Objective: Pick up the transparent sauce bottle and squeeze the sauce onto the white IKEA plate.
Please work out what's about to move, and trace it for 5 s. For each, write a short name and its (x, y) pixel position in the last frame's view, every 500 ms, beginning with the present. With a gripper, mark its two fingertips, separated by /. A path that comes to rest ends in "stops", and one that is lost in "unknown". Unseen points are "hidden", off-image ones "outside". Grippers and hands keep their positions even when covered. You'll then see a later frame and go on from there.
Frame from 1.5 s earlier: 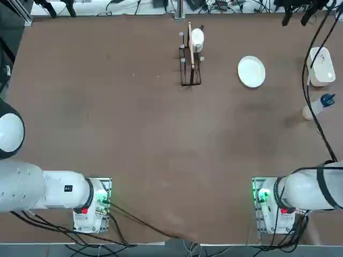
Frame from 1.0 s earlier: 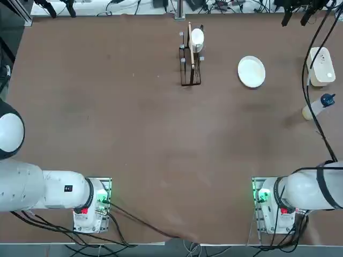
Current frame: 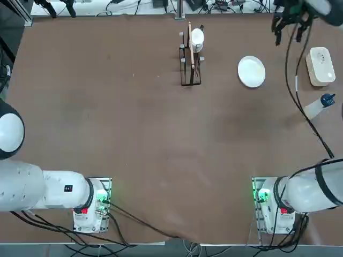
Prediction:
transparent sauce bottle with blue cap: (318, 107) (318, 107) (318, 107) (318, 107) (318, 107) (318, 107) (318, 107) (318, 107) (319, 107) (319, 100) (305, 67)
right gripper: (278, 45)/(298, 42) (286, 56)/(303, 53) (294, 68)/(309, 65) (305, 75)/(317, 71) (308, 88)/(320, 82) (313, 99)/(324, 92) (318, 108)/(328, 100) (323, 112)/(330, 103) (325, 112)/(329, 104) (323, 103)/(327, 96) (309, 69)/(314, 63)

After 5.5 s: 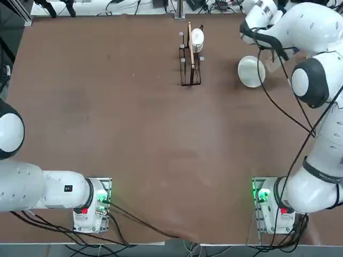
transparent sauce bottle with blue cap: (280, 58) (257, 59) (235, 60) (225, 60) (224, 59) (228, 59) (233, 57) (237, 55) (243, 55) (247, 58) (250, 65)
right gripper: (287, 60)/(290, 55) (264, 62)/(266, 56) (241, 64)/(243, 57) (230, 64)/(232, 57) (228, 65)/(230, 57) (232, 65)/(233, 56) (236, 64)/(236, 55) (241, 62)/(240, 53) (247, 63)/(245, 52) (252, 66)/(250, 55) (254, 73)/(253, 61)

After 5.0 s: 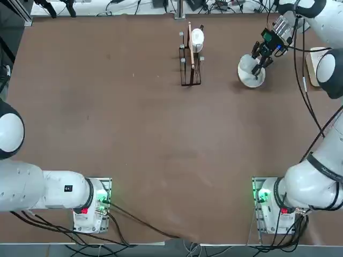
transparent sauce bottle with blue cap: (250, 65) (244, 67) (239, 65) (236, 61) (238, 56) (242, 60) (239, 61) (241, 58) (246, 54) (258, 54) (271, 58)
right gripper: (254, 73)/(253, 61) (247, 75)/(246, 62) (242, 73)/(241, 61) (239, 69)/(239, 57) (242, 64)/(242, 52) (247, 66)/(245, 56) (243, 66)/(242, 58) (246, 61)/(247, 54) (252, 56)/(254, 50) (263, 56)/(266, 50) (276, 60)/(279, 54)

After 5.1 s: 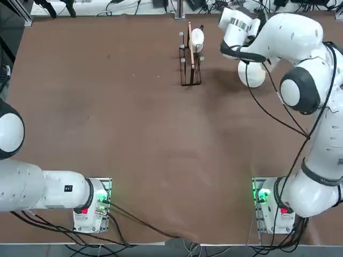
transparent sauce bottle with blue cap: (274, 59) (300, 75) (312, 87) (320, 97) (318, 101) stops
right gripper: (279, 61)/(283, 55) (304, 77)/(308, 71) (317, 90)/(321, 83) (325, 101)/(329, 94) (323, 105)/(326, 97) (321, 108)/(328, 97) (313, 110)/(324, 99) (301, 93)/(309, 82) (289, 76)/(294, 66) (283, 68)/(282, 57) (281, 60)/(272, 53)

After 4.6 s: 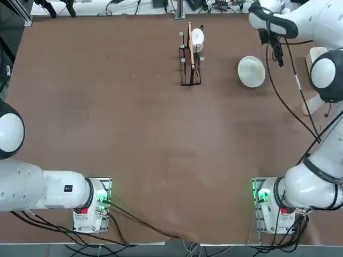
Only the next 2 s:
right gripper: (281, 66)/(279, 55) (280, 58)/(270, 52) (277, 50)/(263, 46) (286, 33)/(269, 28) (294, 25)/(275, 22)

